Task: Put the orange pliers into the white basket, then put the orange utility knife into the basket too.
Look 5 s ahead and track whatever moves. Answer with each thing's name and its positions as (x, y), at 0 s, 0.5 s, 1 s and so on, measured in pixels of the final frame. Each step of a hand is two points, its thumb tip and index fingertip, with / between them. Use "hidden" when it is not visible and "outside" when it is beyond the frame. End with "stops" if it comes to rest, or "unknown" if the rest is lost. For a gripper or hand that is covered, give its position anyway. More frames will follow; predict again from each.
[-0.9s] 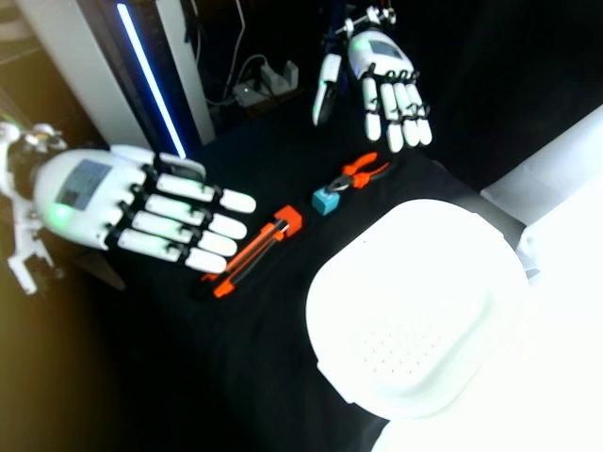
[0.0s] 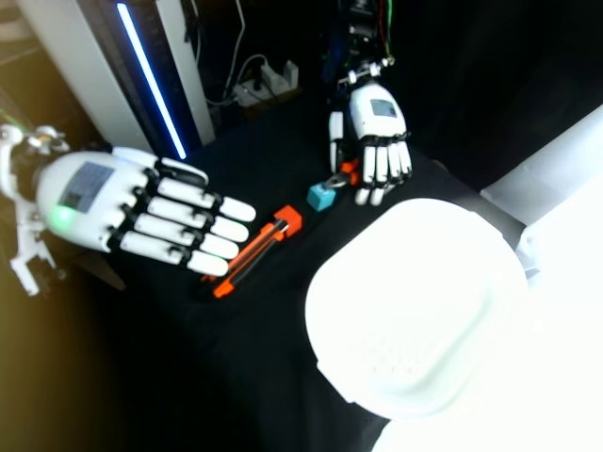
orange pliers: (354, 172) (347, 145) (392, 166) (407, 223) (396, 280) (393, 291) stops
orange utility knife: (244, 260) (244, 260) (244, 260) (244, 260) (244, 260) (244, 260) (244, 260) (251, 268) (204, 224) (270, 200) (343, 268)
left robot hand: (206, 181)/(254, 215) (206, 184)/(254, 215) (208, 186)/(257, 217) (211, 189)/(260, 220) (211, 191)/(261, 220) (217, 205)/(269, 236) (237, 218)/(292, 249) (253, 235)/(296, 250) (215, 201)/(273, 221) (285, 173)/(361, 195) (353, 241)/(397, 256)
right robot hand: (334, 170)/(360, 202) (318, 160)/(350, 169) (361, 197)/(405, 199) (378, 247)/(414, 266) (362, 240)/(440, 293) (356, 168)/(409, 203) (367, 122)/(396, 145) (371, 111)/(402, 126) (372, 110)/(402, 127) (364, 112)/(396, 130) (356, 121)/(385, 141)

